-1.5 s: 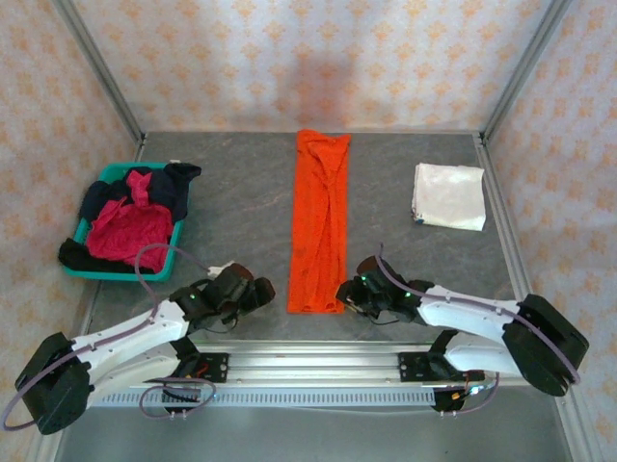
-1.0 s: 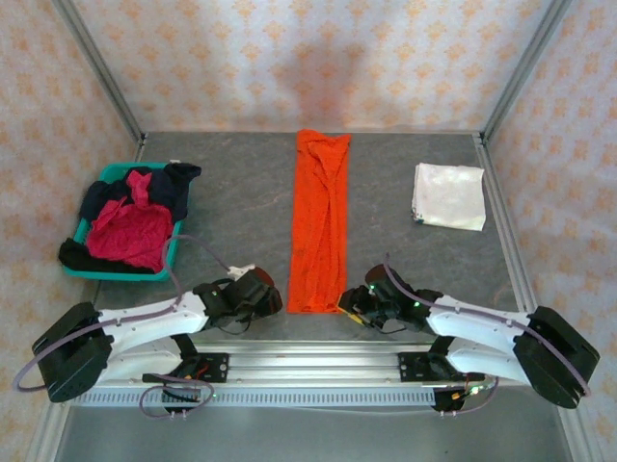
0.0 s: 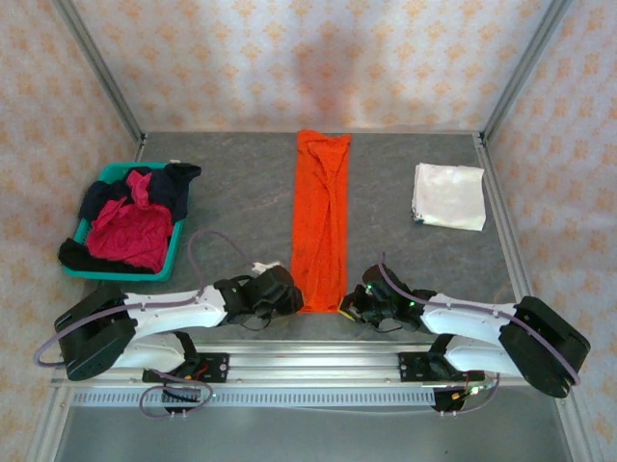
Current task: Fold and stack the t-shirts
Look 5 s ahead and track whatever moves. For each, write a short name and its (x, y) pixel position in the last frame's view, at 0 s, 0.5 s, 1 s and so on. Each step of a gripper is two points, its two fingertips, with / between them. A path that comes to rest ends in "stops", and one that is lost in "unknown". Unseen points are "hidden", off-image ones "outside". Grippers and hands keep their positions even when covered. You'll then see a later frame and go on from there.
orange t-shirt: (319, 223) (320, 224) (321, 225) (321, 221) (321, 211) (321, 202) (321, 198) stops
robot's left gripper: (286, 303)/(299, 300) (290, 307)/(296, 305) (289, 301)/(289, 301) (284, 296)/(284, 296) (289, 269)/(289, 269) (294, 229)/(294, 229) (304, 205)/(304, 205) (299, 207)/(303, 206) (268, 213)/(299, 201) (266, 238)/(293, 226) (270, 237)/(291, 227)
robot's right gripper: (341, 309)/(341, 309) (341, 309)/(341, 309) (343, 307)/(343, 307) (347, 299)/(347, 299) (340, 271)/(340, 271) (338, 233)/(338, 233) (341, 209)/(341, 209) (336, 202)/(341, 207) (330, 202)/(340, 207) (315, 204)/(327, 209) (314, 208)/(318, 209)

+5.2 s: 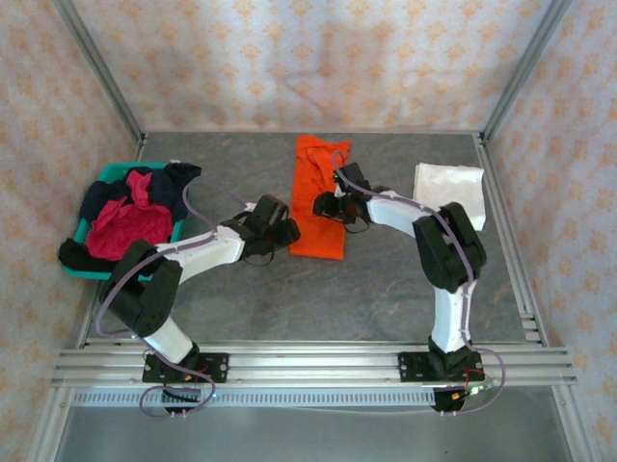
orange t-shirt: (319, 197) (319, 197) (319, 197) (319, 197) (319, 197) (319, 197) (319, 197) (319, 197) (318, 212) (318, 227) (316, 232)
robot's left gripper: (275, 240)/(294, 232) (286, 246)/(298, 240) (295, 245)/(295, 244) (295, 246)/(296, 246) (295, 246)/(295, 246) (295, 246)/(295, 246) (294, 246)/(295, 246) (294, 246)/(295, 246) (294, 248)/(294, 247) (291, 273)/(291, 273) (291, 284)/(291, 284)
robot's right gripper: (317, 210)/(329, 213) (343, 227)/(356, 233) (345, 239)/(356, 246) (333, 248)/(342, 254) (339, 254)/(347, 260) (340, 258)/(340, 258) (341, 250)/(345, 253) (338, 250)/(344, 255) (339, 254)/(339, 254) (346, 277)/(346, 277) (353, 285)/(353, 285)

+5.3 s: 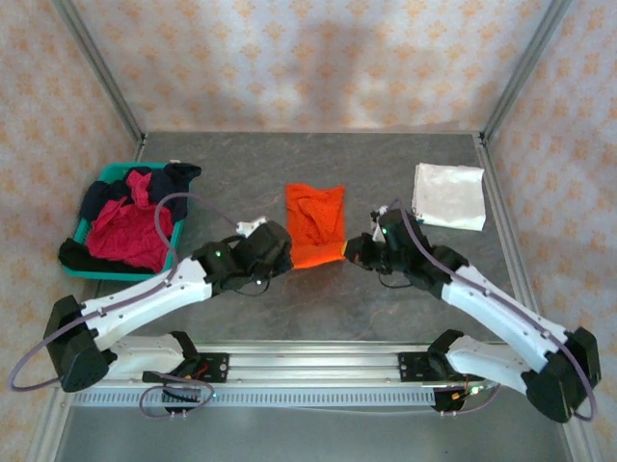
orange t-shirt: (315, 226) (313, 219) (320, 213) (319, 208) (319, 203) (316, 202) (320, 206) (329, 215) stops
robot's left gripper: (285, 258)/(285, 258) (287, 215)/(287, 215) (293, 201)/(294, 201) (292, 192)/(292, 192) (271, 192)/(296, 179) (272, 166)/(289, 158) (280, 180)/(281, 180) (289, 217)/(290, 217) (297, 206)/(297, 205) (297, 197)/(304, 193) (278, 181)/(304, 174)
robot's right gripper: (345, 250)/(345, 250) (340, 205)/(340, 205) (344, 191)/(344, 191) (334, 174)/(334, 174) (325, 160)/(340, 167) (340, 188)/(357, 194) (344, 201)/(361, 207) (343, 199)/(360, 206) (348, 206)/(364, 211) (362, 225)/(368, 228) (361, 221)/(370, 225)

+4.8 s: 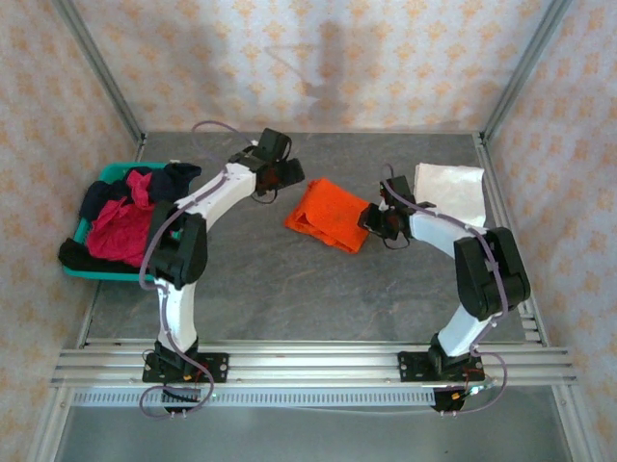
orange t-shirt: (330, 215) (330, 215) (327, 216) (323, 217) (316, 226) (315, 229) (314, 230) (313, 231) (317, 230) (346, 219) (375, 207)
robot's left gripper: (271, 185)/(296, 175) (292, 202)/(312, 199) (296, 215)/(296, 215) (288, 222)/(294, 221) (269, 212)/(292, 209) (259, 223)/(289, 214) (277, 235)/(291, 226) (287, 232)/(290, 230) (288, 231)/(292, 228) (270, 226)/(295, 212) (278, 230)/(309, 227)
robot's right gripper: (362, 223)/(370, 227) (361, 221)/(370, 225) (361, 219)/(370, 223) (338, 194)/(355, 195) (342, 236)/(349, 237) (333, 218)/(354, 223) (322, 218)/(341, 221) (317, 227)/(335, 228) (321, 229)/(321, 229) (347, 216)/(348, 216) (388, 195)/(389, 195)

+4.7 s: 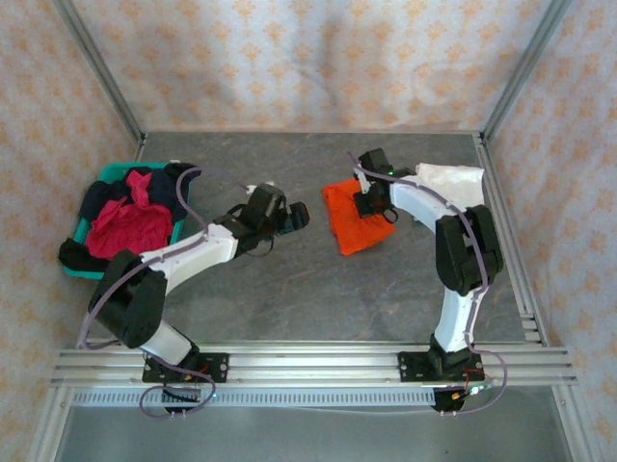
orange t-shirt: (358, 215) (386, 202) (415, 190) (435, 183) (443, 183) (450, 179) (452, 183) (455, 186) stops
robot's left gripper: (273, 222)/(302, 213) (278, 229)/(309, 227) stops
robot's right gripper: (366, 208)/(367, 208) (403, 179)/(404, 179) (425, 173)/(427, 173) (448, 178)/(450, 177) (453, 179)/(454, 179) (461, 174)/(462, 174) (467, 177)/(468, 177) (462, 183)/(496, 186) (458, 162)/(475, 168) (458, 173)/(484, 186) (436, 167)/(464, 176)

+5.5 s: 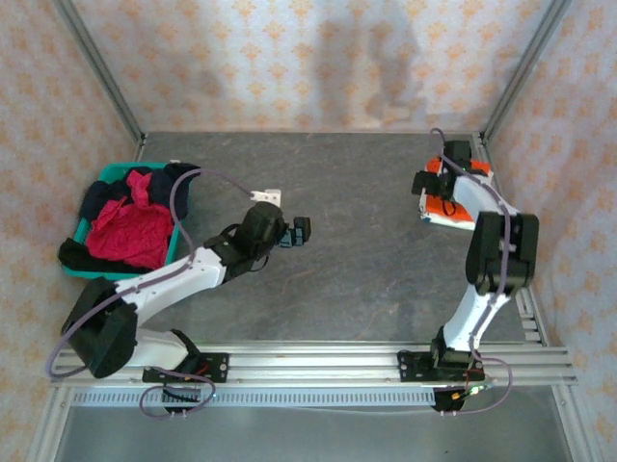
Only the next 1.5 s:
robot's left gripper: (271, 219)/(304, 221) (207, 218)/(244, 218) (191, 222)/(227, 222) (192, 218)/(225, 218)
robot's right gripper: (421, 187)/(452, 193) (427, 216)/(460, 226) (431, 213)/(462, 225) (424, 212)/(454, 223)

